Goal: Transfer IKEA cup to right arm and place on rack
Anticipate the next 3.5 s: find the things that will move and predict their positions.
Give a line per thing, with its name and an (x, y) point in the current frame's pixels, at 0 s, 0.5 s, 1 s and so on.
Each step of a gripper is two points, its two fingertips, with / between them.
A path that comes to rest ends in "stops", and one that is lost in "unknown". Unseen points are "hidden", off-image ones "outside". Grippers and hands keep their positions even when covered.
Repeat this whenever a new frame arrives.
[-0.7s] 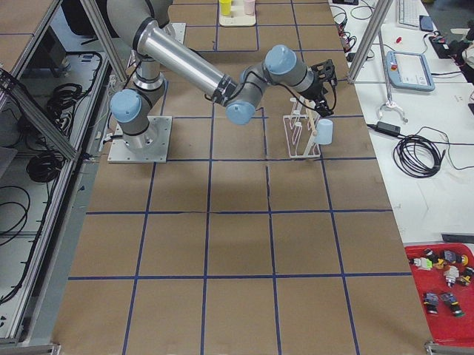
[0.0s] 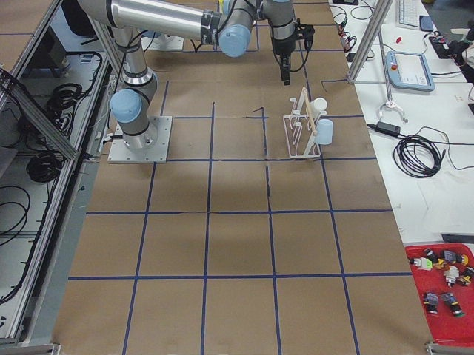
robot's right gripper: (289, 67)/(288, 84) (255, 53)/(253, 69) (247, 49)/(246, 65) (249, 47)/(249, 62) (250, 50)/(250, 65) stops

